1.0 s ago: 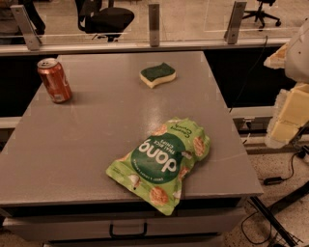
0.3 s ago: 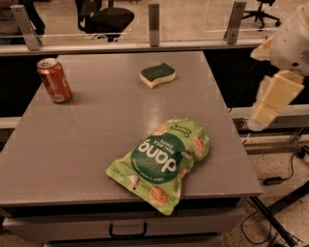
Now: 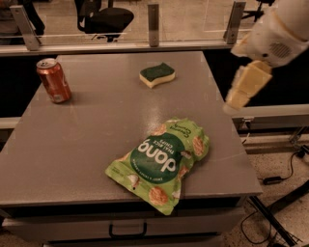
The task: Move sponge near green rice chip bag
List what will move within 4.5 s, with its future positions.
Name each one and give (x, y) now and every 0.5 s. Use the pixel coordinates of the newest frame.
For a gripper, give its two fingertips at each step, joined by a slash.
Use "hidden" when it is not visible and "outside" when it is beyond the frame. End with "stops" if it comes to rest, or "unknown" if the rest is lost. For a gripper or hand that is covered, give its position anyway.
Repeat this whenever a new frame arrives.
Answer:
green and yellow sponge: (158, 75) (158, 75) (158, 75) (158, 75) (158, 75) (154, 77) (151, 79) (152, 81) (154, 85) (152, 98)
robot gripper with yellow fingers: (229, 111)/(233, 51) (201, 101)/(209, 52) (176, 94)/(187, 54) (164, 93)/(177, 60) (158, 92)/(171, 63) (159, 88)/(165, 68) (161, 85)/(163, 71) (165, 85)/(165, 71) (170, 88)/(169, 73) (168, 100)/(165, 85)

